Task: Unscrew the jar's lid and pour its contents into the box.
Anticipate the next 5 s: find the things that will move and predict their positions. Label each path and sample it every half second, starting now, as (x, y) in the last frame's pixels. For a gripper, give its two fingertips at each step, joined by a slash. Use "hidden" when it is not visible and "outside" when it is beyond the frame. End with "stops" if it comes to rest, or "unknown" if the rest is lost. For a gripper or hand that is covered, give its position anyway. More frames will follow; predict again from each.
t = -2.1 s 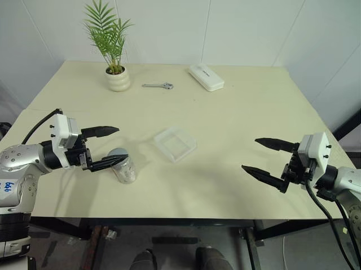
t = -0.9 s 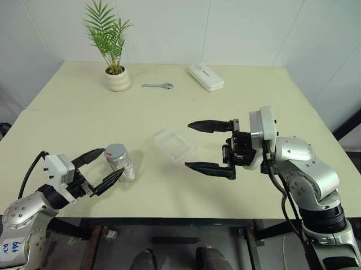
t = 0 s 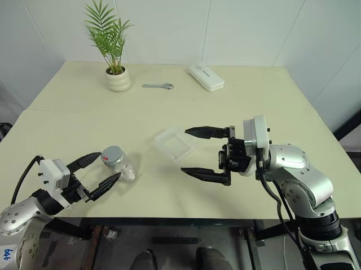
silver jar with red stripe: (120, 165) (121, 168) (119, 169) (118, 170) (118, 170) (119, 167) (135, 158) (155, 153) (157, 156) (163, 166) (164, 162)
gray lid with red arrow: (112, 154) (116, 157) (114, 159) (113, 160) (112, 159) (113, 157) (131, 146) (152, 137) (155, 141) (163, 152) (169, 150)
left gripper: (102, 153)/(121, 172) (105, 155)/(125, 174) (103, 155)/(124, 173) (102, 157)/(124, 171) (113, 151)/(134, 165) (118, 152)/(135, 161) (141, 144)/(151, 156) (168, 140)/(170, 157) (170, 144)/(173, 160) (179, 155)/(180, 172) (178, 152)/(181, 171)
right gripper: (184, 132)/(180, 168) (181, 133)/(178, 170) (179, 136)/(176, 173) (179, 137)/(176, 174) (181, 136)/(176, 172) (182, 135)/(176, 171) (171, 129)/(161, 160) (154, 122)/(141, 146) (150, 131)/(142, 148) (155, 142)/(154, 163) (160, 140)/(161, 163)

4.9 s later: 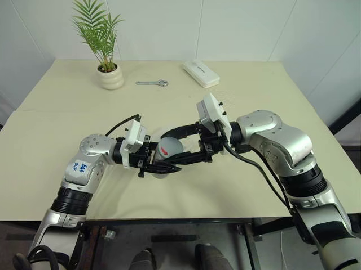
silver jar with red stripe: (165, 160) (163, 161) (162, 159) (157, 154) (159, 152) (163, 153) (165, 152) (167, 151) (167, 151) stops
gray lid with red arrow: (170, 147) (167, 148) (165, 146) (159, 140) (160, 137) (163, 137) (165, 136) (168, 135) (168, 134) stops
left gripper: (179, 151)/(182, 169) (179, 151)/(180, 170) (179, 150)/(178, 168) (174, 143)/(174, 160) (176, 141)/(176, 158) (179, 142)/(180, 158) (181, 141)/(183, 157) (183, 140)/(186, 155) (183, 139)/(186, 154) (183, 137)/(187, 152) (183, 136)/(187, 151)
right gripper: (160, 137)/(164, 160) (157, 138)/(156, 164) (153, 137)/(149, 165) (165, 126)/(160, 154) (161, 121)/(153, 149) (172, 118)/(164, 144) (191, 113)/(183, 138) (209, 109)/(202, 132) (186, 111)/(179, 135) (156, 113)/(148, 141) (161, 107)/(153, 135)

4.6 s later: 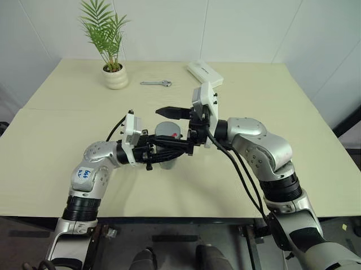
gray lid with red arrow: (168, 131) (168, 131) (168, 132) (169, 131) (169, 130) (168, 129) (167, 129) (168, 130) (168, 130) (168, 129) (190, 109)
right gripper: (155, 111)/(147, 139) (163, 107)/(155, 134) (171, 102)/(163, 128) (157, 111)/(149, 139) (160, 111)/(153, 138) (172, 112)/(166, 138) (180, 111)/(173, 136) (176, 116)/(171, 140) (164, 117)/(160, 142) (160, 119)/(156, 140) (183, 101)/(177, 114)

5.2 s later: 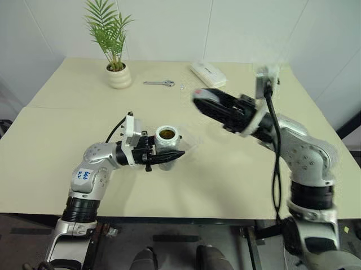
silver jar with red stripe: (167, 148) (163, 137) (159, 126) (153, 106) (157, 106) (164, 105) (161, 102) (128, 97) (85, 113) (68, 127) (70, 134)
gray lid with red arrow: (205, 97) (224, 124) (243, 151) hidden hidden hidden hidden hidden hidden hidden hidden
left gripper: (182, 137)/(186, 152) (177, 126)/(181, 139) (173, 116)/(177, 127) (162, 98)/(168, 114) (167, 110)/(173, 108) (176, 115)/(181, 104) (173, 110)/(178, 99) (135, 98)/(142, 87) (80, 106)/(95, 104) (56, 116)/(81, 118) (60, 125)/(89, 129)
right gripper: (199, 89)/(192, 100) (218, 105)/(207, 118) (236, 121)/(222, 137) (216, 131)/(206, 155) (212, 135)/(200, 157) (208, 134)/(195, 155) (207, 132)/(193, 152) (208, 133)/(195, 153) stops

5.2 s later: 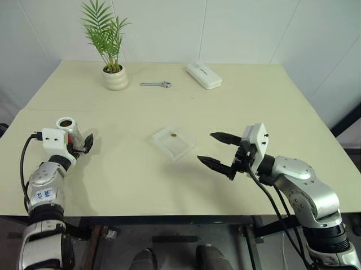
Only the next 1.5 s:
silver jar with red stripe: (71, 135) (72, 135) (68, 135) (64, 137)
left gripper: (63, 128)/(92, 133) (59, 139)/(87, 146) (83, 142)/(103, 157) (120, 133)/(131, 160)
right gripper: (210, 134)/(197, 156) (210, 140)/(198, 162) (217, 143)/(207, 166) (226, 143)/(218, 169)

